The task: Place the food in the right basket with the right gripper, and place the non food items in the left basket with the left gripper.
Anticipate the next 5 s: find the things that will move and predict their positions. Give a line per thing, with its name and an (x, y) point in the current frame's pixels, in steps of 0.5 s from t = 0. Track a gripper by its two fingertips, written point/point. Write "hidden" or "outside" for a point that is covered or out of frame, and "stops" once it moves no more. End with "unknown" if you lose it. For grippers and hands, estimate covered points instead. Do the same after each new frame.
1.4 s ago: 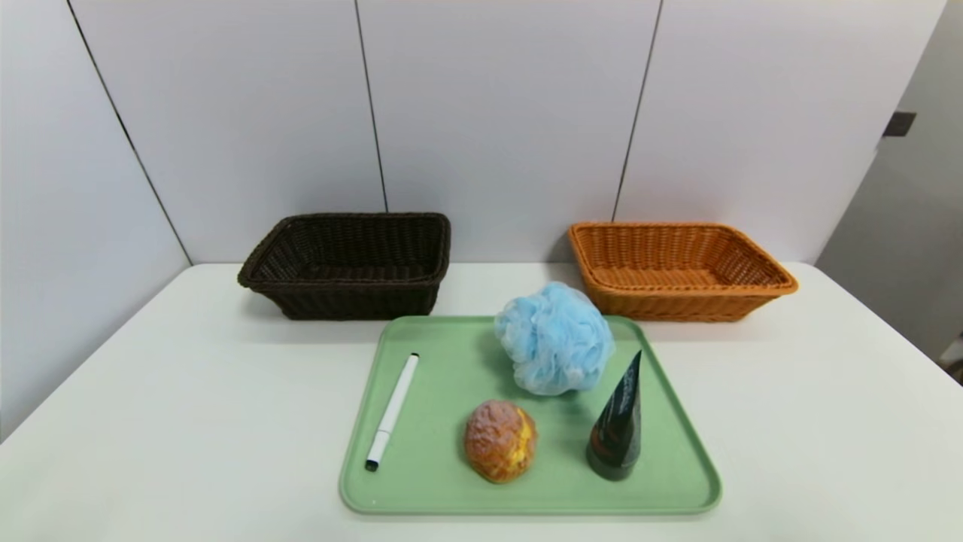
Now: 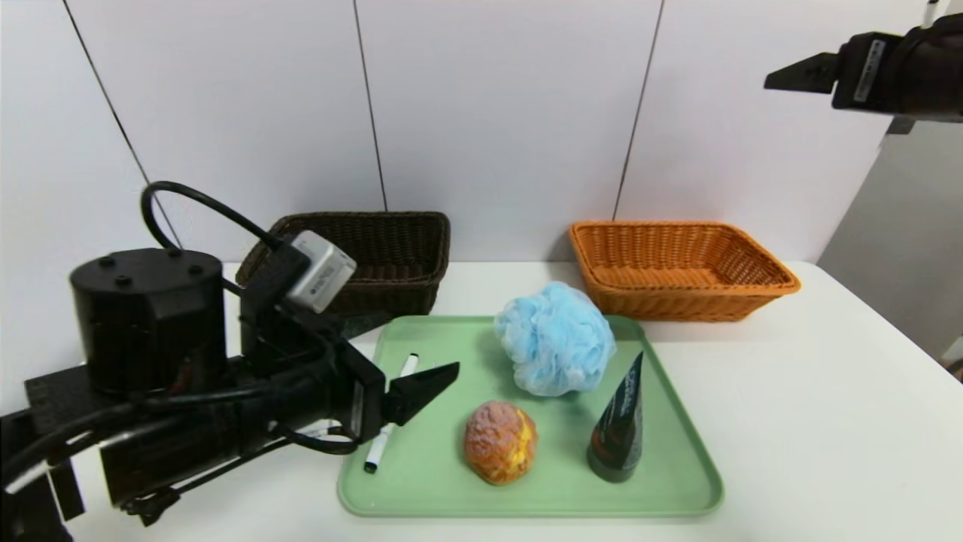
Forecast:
left gripper: (460, 363)/(396, 313) (533, 434)/(453, 361) (603, 493)/(508, 404) (653, 480)/(547, 422) (698, 483)/(579, 437) (694, 477)/(579, 437) (689, 470)/(579, 437) (681, 459)/(579, 432) (674, 448)/(579, 428) (643, 432)/(600, 423) (633, 425)/(606, 420)
right gripper: (763, 84)/(843, 93) (728, 157)/(810, 159) (700, 218)/(785, 213) (717, 201)/(806, 199) (736, 197)/(825, 196) (743, 195)/(831, 193) (749, 193)/(838, 191) stops

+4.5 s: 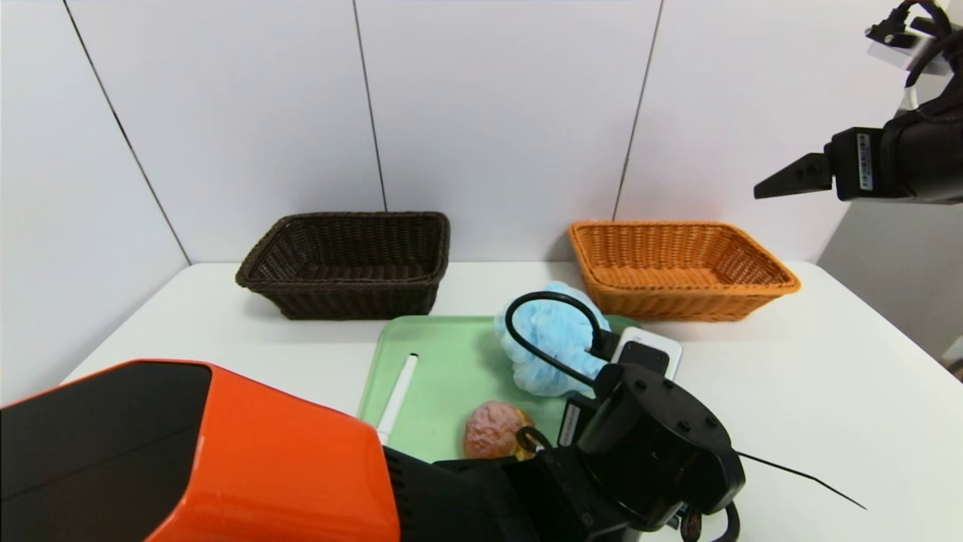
black cosmetic tube: hidden hidden hidden hidden (381, 171) (302, 168) (299, 202) (308, 226) (313, 239) (315, 245) (314, 249)
left gripper: (644, 432)/(599, 423) (633, 425)/(606, 420) (645, 402)/(616, 397) (576, 299)/(549, 292) (409, 171)/(386, 163) (321, 168)/(302, 163) (316, 203)/(298, 199) (324, 226)/(307, 222) (328, 236)/(308, 231) (334, 237)/(303, 231) (334, 226)/(296, 220)
right gripper: (752, 191)/(843, 190) (752, 195)/(842, 194) (753, 202)/(843, 200) (755, 205)/(846, 204) (757, 203)/(847, 202) (762, 202)/(854, 202) (769, 198)/(861, 202) (779, 198)/(872, 207) (782, 198)/(875, 207) (780, 193)/(873, 205) (782, 186)/(873, 201)

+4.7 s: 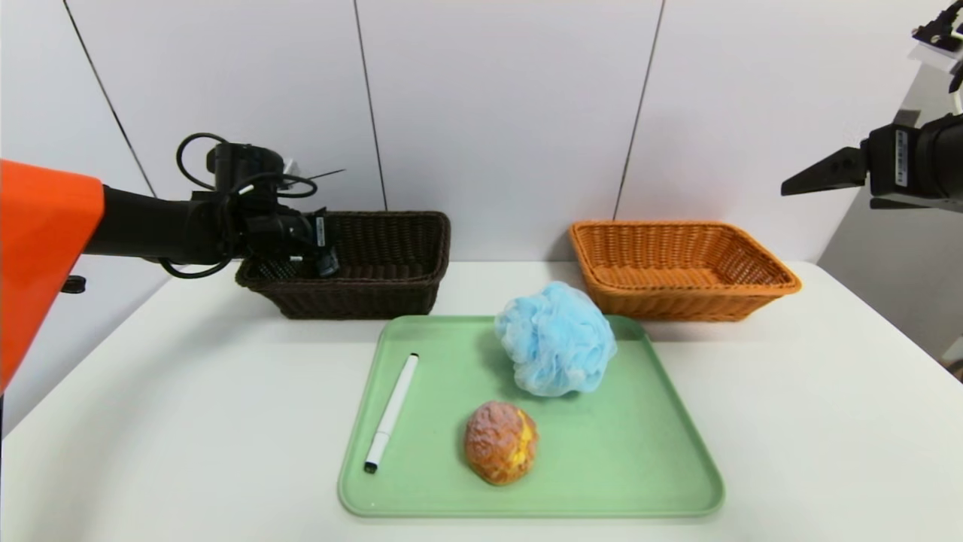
left gripper: (337, 236)/(299, 230) (334, 217)/(294, 211) (352, 193)/(305, 187) (445, 245)/(395, 229) (539, 290)/(489, 270) (566, 317)/(519, 293) (581, 328)/(536, 302) (591, 342)/(546, 313) (597, 353)/(553, 321) (604, 360)/(561, 328) (611, 364)/(570, 331)
right gripper: (779, 188)/(871, 203) (784, 185)/(874, 199) (785, 182)/(876, 196) (785, 187)/(875, 200) (793, 187)/(882, 202) (793, 191)/(883, 208) (792, 196)/(882, 211) (791, 197)/(882, 212) (791, 200)/(883, 215) (795, 203)/(887, 219) (800, 204)/(892, 221)

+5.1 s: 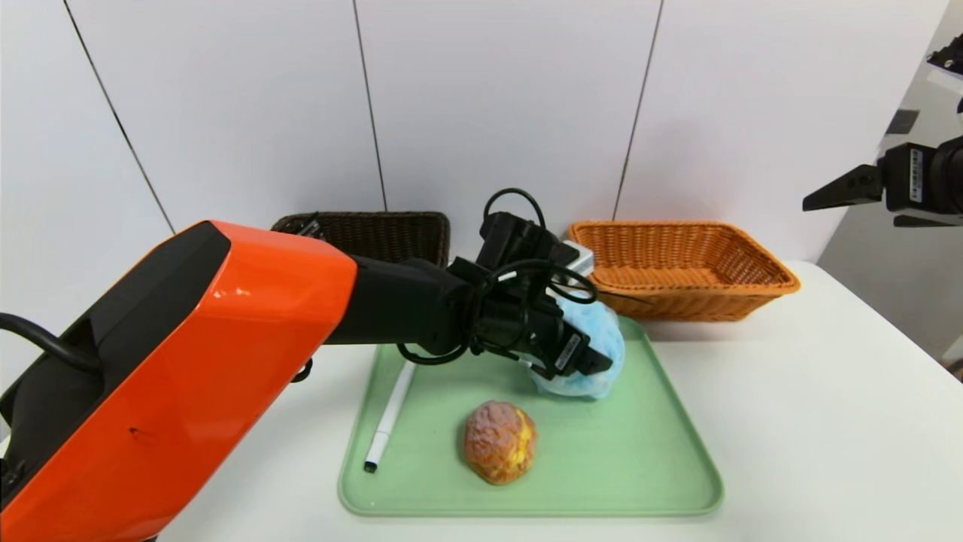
blue bath pouf: (572, 345) (576, 343) (578, 340) (582, 303) (532, 192) (427, 146) (367, 169) (365, 193) (362, 216) (361, 232) (364, 243)
left gripper: (612, 364)/(572, 331) (603, 350)/(585, 337) (597, 342)/(588, 334) (600, 298)/(591, 291) (549, 180)/(540, 175) (440, 131)/(431, 128) (379, 155)/(370, 152) (378, 180)/(369, 177) (378, 205)/(369, 202) (379, 215)/(363, 212) (385, 210)/(357, 206)

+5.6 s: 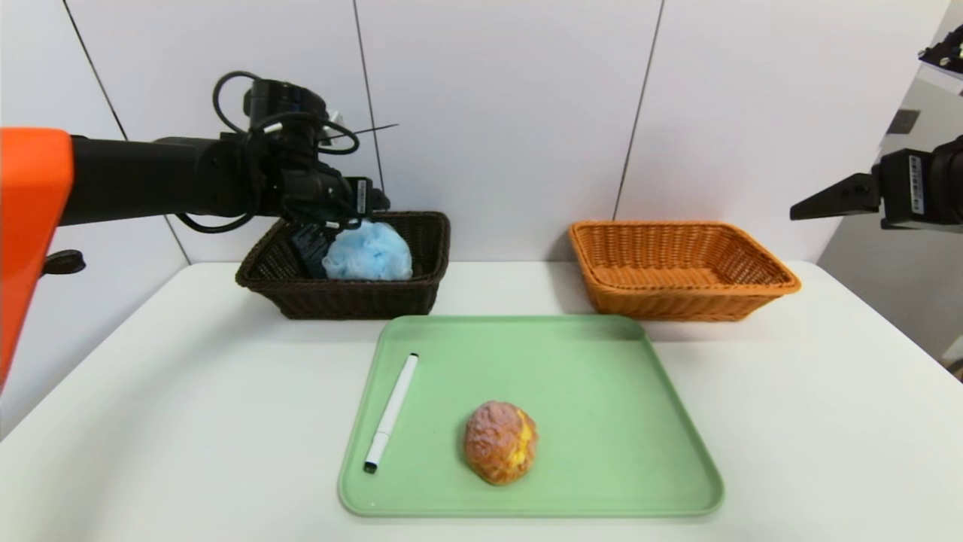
cream puff pastry: (500, 441) (500, 441) (500, 441) (500, 441) (500, 441) (500, 441) (500, 441) (499, 441) (497, 442) (504, 425) (532, 352)
left gripper: (391, 203)/(349, 199) (370, 201)/(323, 195) (301, 331)/(241, 318) (269, 378)/(196, 361) (237, 426)/(152, 404) (241, 432)/(156, 411) (250, 425)/(166, 406) (253, 425)/(169, 405) (254, 425)/(169, 405) (257, 425)/(173, 406) (265, 422)/(181, 402)
right gripper: (788, 212)/(882, 224) (709, 217)/(807, 233) (579, 286)/(685, 316) (517, 348)/(622, 364) (454, 410)/(559, 412) (445, 436)/(547, 431) (445, 443)/(545, 436) (452, 446)/(539, 438) (463, 445)/(531, 438) (471, 426)/(537, 421) (500, 349)/(565, 352)

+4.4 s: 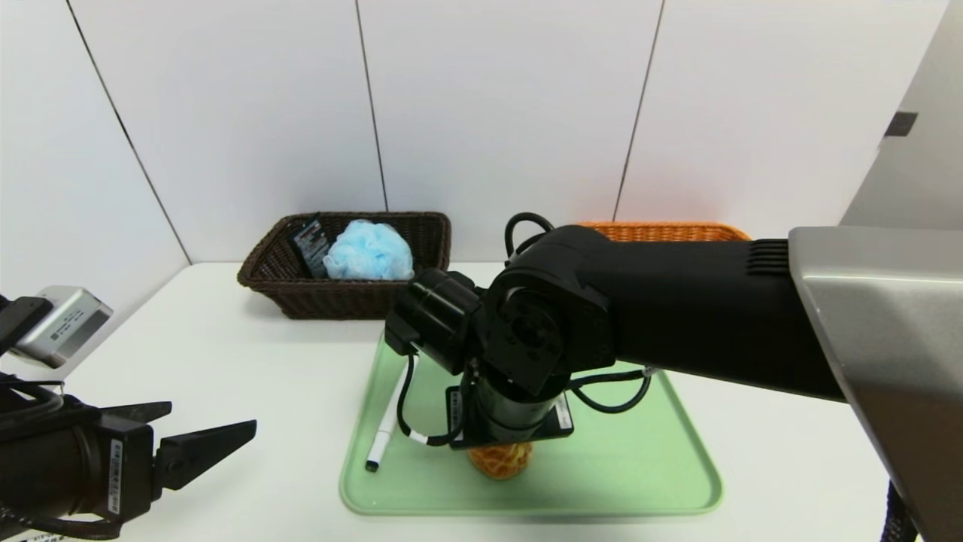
cream puff pastry: (498, 440) (526, 366) (596, 256) (654, 209) (671, 221) (672, 238) (672, 253) stops
left gripper: (256, 426)/(172, 406) (264, 423)/(179, 403) (273, 419)/(190, 401) (289, 404)/(208, 387) (301, 387)/(224, 369) (307, 373)/(231, 355) (312, 362)/(238, 343) (317, 363)/(243, 344) (321, 365)/(249, 344) (356, 371)/(284, 350) (420, 381)/(355, 358)
right gripper: (465, 441)/(531, 435) (494, 364)/(559, 366) (569, 250)/(623, 256) (632, 201)/(676, 207) (652, 213)/(692, 220) (652, 230)/(691, 237) (653, 244)/(692, 251) (654, 236)/(705, 244) (654, 229)/(718, 237) (676, 215)/(757, 224) (755, 253)/(861, 263)

